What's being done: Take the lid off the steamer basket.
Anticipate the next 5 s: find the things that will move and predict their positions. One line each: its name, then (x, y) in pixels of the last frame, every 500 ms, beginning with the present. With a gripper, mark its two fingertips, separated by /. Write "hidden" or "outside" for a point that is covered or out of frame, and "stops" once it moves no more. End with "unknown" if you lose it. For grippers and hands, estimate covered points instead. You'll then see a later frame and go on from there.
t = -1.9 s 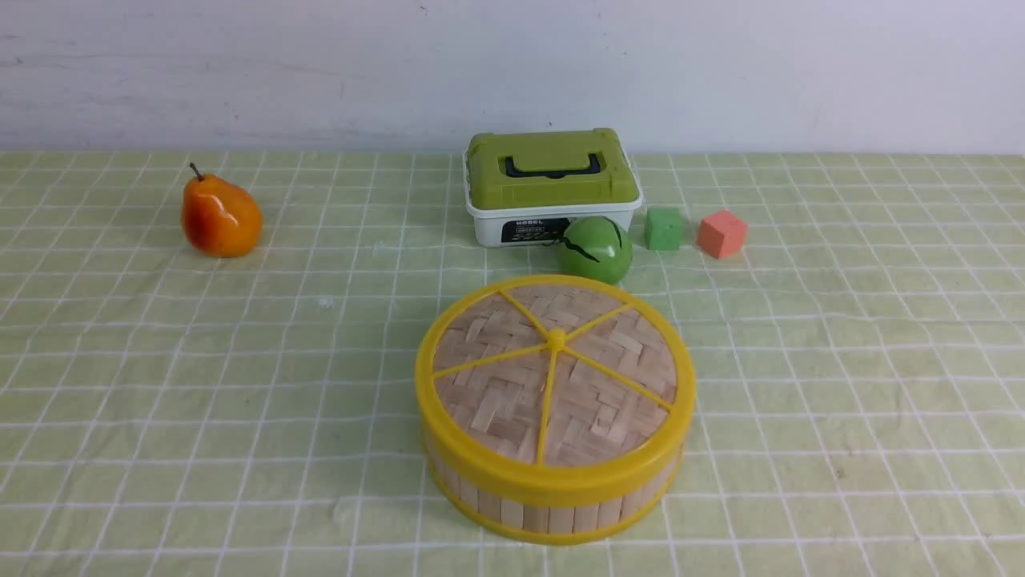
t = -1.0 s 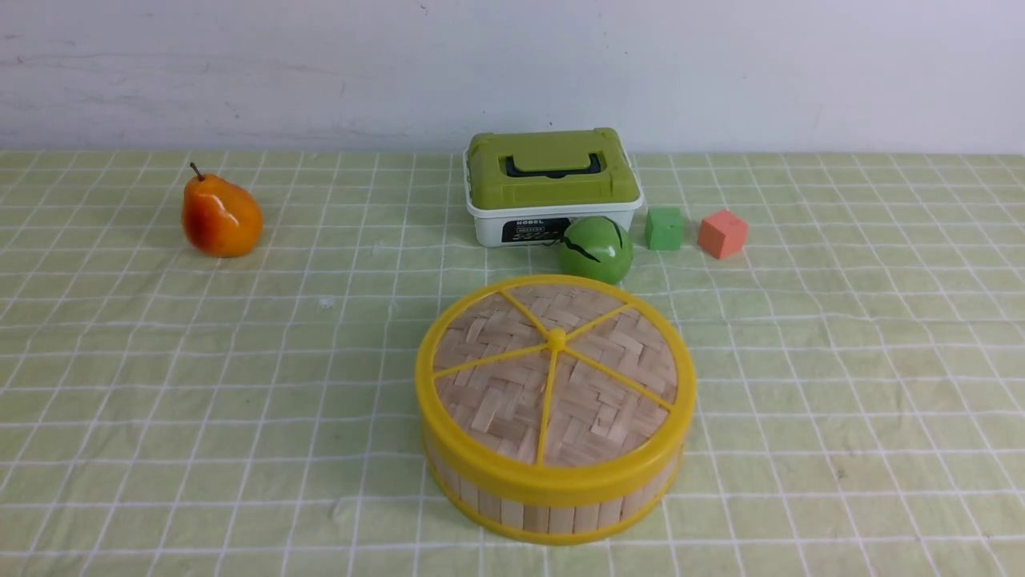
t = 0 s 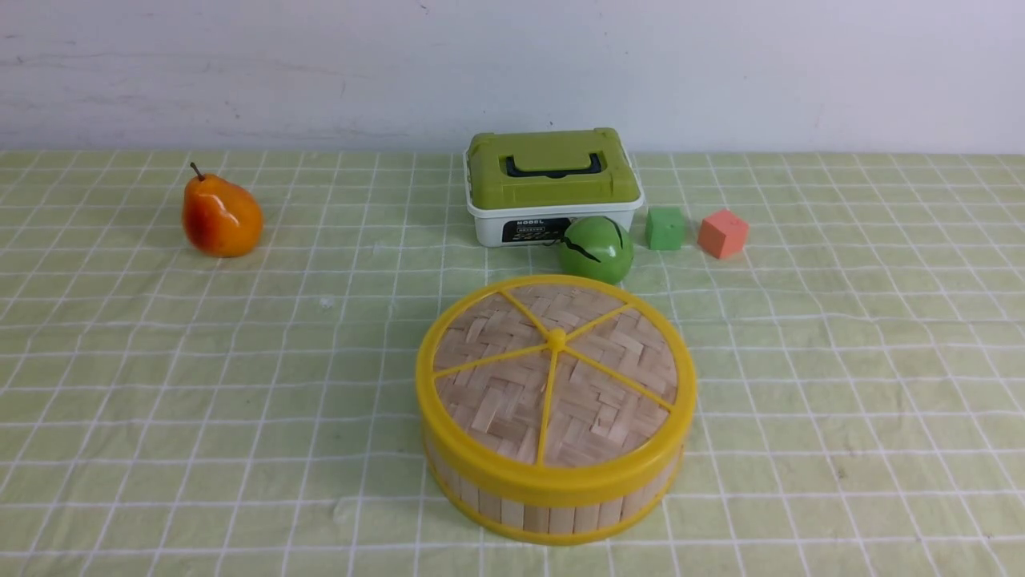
yellow-rimmed woven steamer lid: (556, 386) (556, 386) (556, 386) (556, 386) (556, 386) (556, 386) (556, 386) (556, 386) (585, 385) (733, 381) (881, 377)
robot's right gripper: outside outside outside outside outside (762, 235)/(764, 233) (562, 294)/(576, 281) (535, 349)/(573, 315) (546, 337)/(554, 330) (681, 111)/(693, 104) (877, 317)/(889, 313)

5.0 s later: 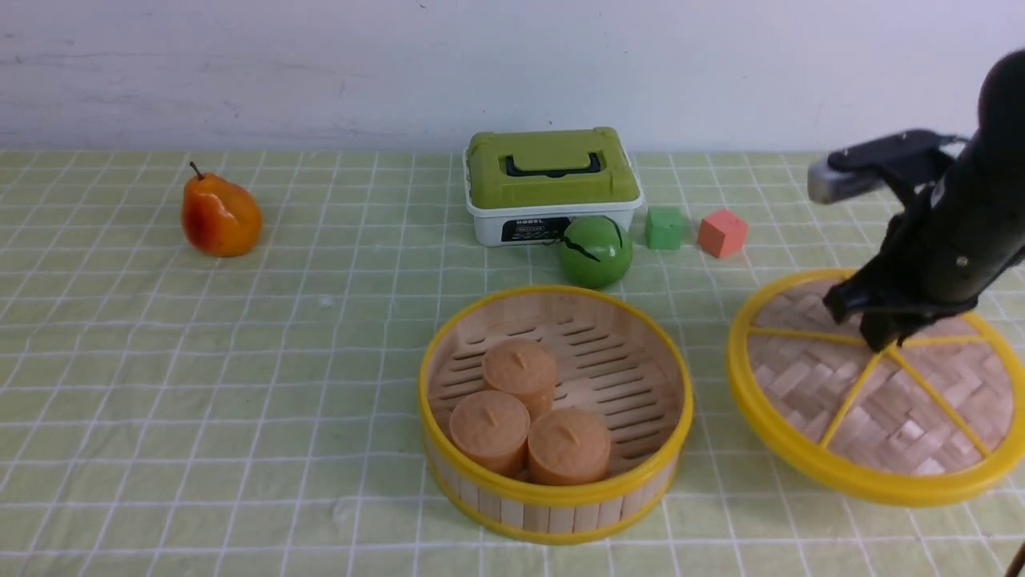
yellow-rimmed woven steamer lid: (878, 386) (842, 417) stops
robot's right gripper: (876, 325)/(888, 321) (825, 363)/(865, 355) (926, 260)/(971, 249) outside outside outside outside outside outside stops

